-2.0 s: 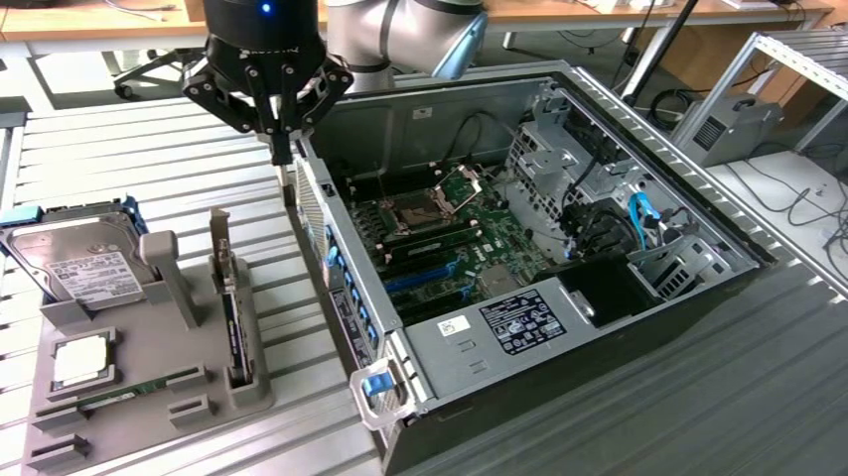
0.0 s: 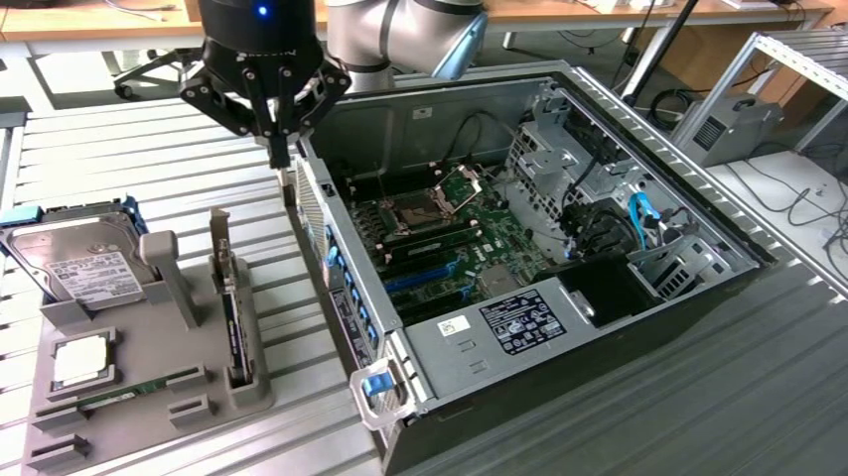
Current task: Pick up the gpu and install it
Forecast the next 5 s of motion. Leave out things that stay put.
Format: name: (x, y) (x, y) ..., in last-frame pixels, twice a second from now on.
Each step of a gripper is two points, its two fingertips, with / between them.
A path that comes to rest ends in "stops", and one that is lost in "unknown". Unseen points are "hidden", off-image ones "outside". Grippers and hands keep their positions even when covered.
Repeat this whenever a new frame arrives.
gripper: (367, 150)/(366, 150) (367, 151)/(366, 151) (367, 152)/(367, 152) (367, 153)/(367, 153) (368, 154)/(367, 154) (368, 155)/(367, 155) (368, 157)/(367, 157) (368, 158)/(368, 158) (369, 164)/(369, 165) (371, 173)/(371, 173) (373, 181)/(372, 181)

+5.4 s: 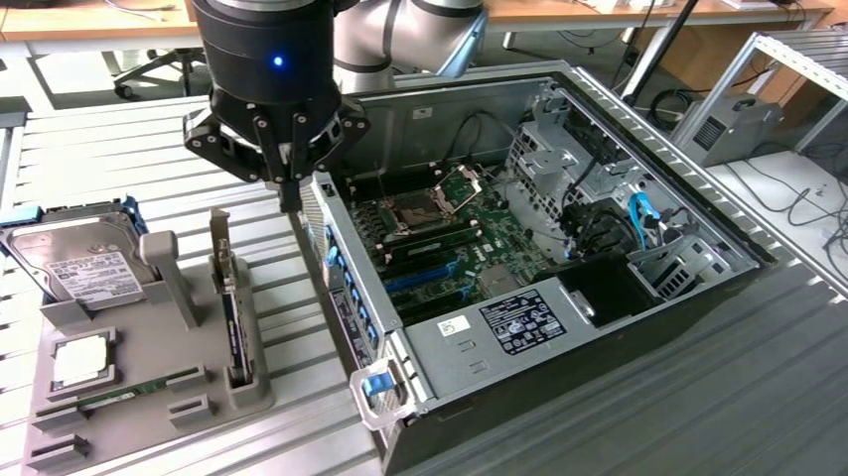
gripper: (374, 184)/(373, 184) (375, 188)/(374, 188) (376, 189)/(375, 189) (376, 191)/(375, 191) (376, 193)/(376, 193) (377, 194)/(376, 194) (377, 196)/(376, 196) (376, 197)/(375, 197) (375, 198)/(374, 198) (370, 200)/(369, 200) (365, 202)/(364, 202)

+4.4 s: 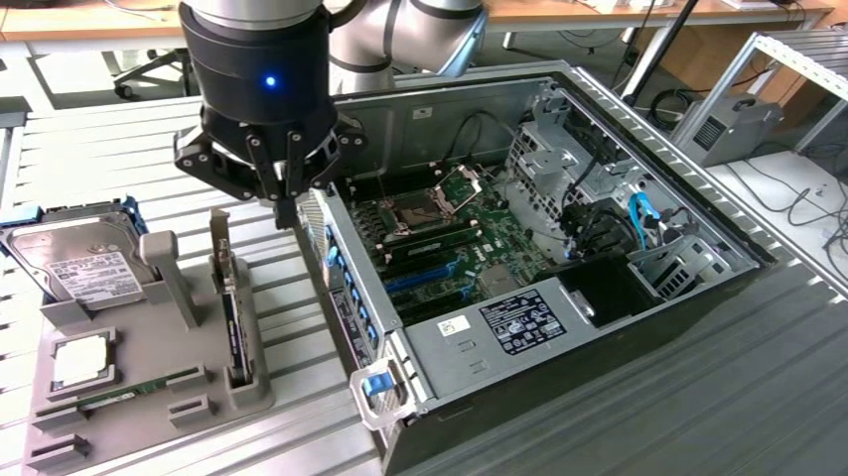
gripper: (371, 199)/(370, 200) (366, 202)/(365, 202) (361, 205)/(360, 205) (358, 208)/(357, 208) (356, 211)/(356, 211) (355, 212)/(354, 212) (354, 212)/(354, 212) (354, 212)/(354, 212) (354, 212)/(353, 212) (367, 211)/(341, 213) (372, 210)/(336, 213)

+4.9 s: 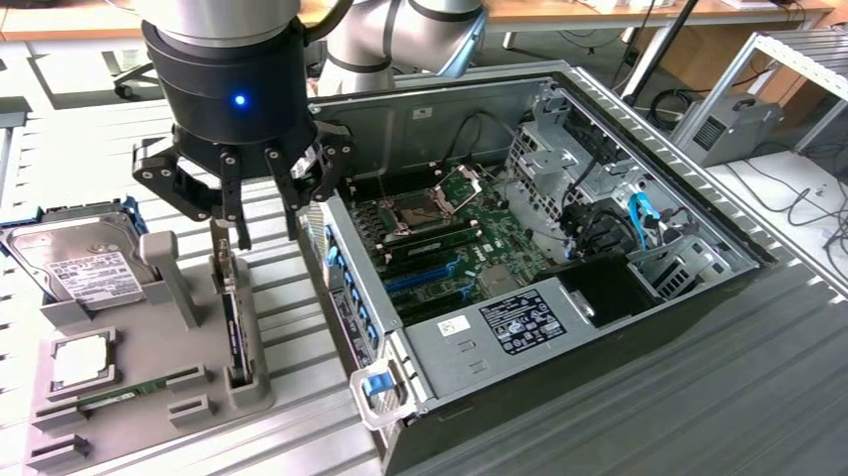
gripper: (372, 210)/(336, 213) (369, 212)/(333, 215) (364, 216)/(328, 219) (359, 219)/(323, 222) (354, 222)/(318, 225) (352, 224)/(315, 227) (347, 225)/(311, 229) (343, 227)/(307, 230) (340, 229)/(303, 232) (336, 231)/(300, 234) (333, 233)/(296, 236)

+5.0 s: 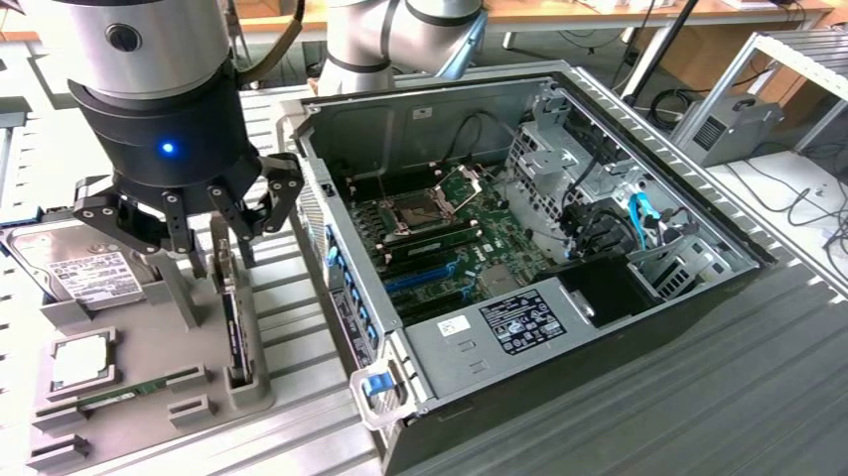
gripper: (333, 233)/(296, 236) (330, 234)/(293, 238) (327, 236)/(290, 240) (324, 238)/(288, 241) (323, 239)/(287, 243) (322, 240)/(286, 244) (321, 242)/(285, 245) stops

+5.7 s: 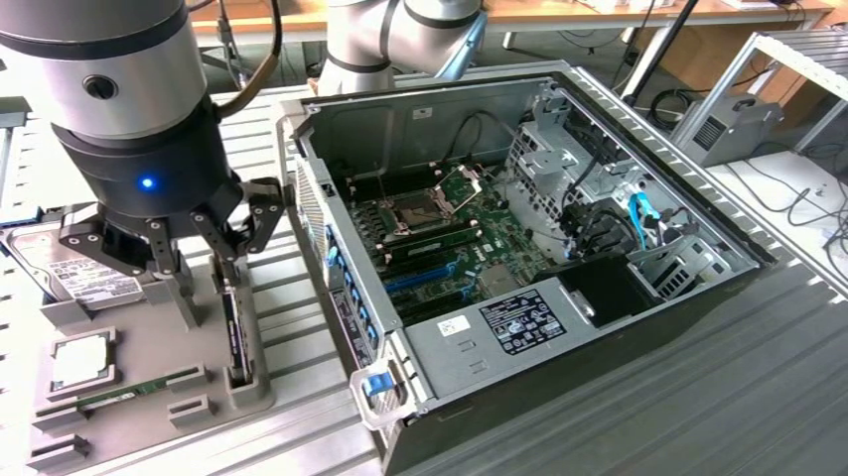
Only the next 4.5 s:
gripper: (317, 249)/(282, 253) (317, 251)/(281, 254) (317, 252)/(281, 256) (317, 253)/(282, 257) (317, 255)/(282, 259) (317, 257)/(282, 261) (318, 259)/(283, 263) (318, 261)/(283, 265) stops

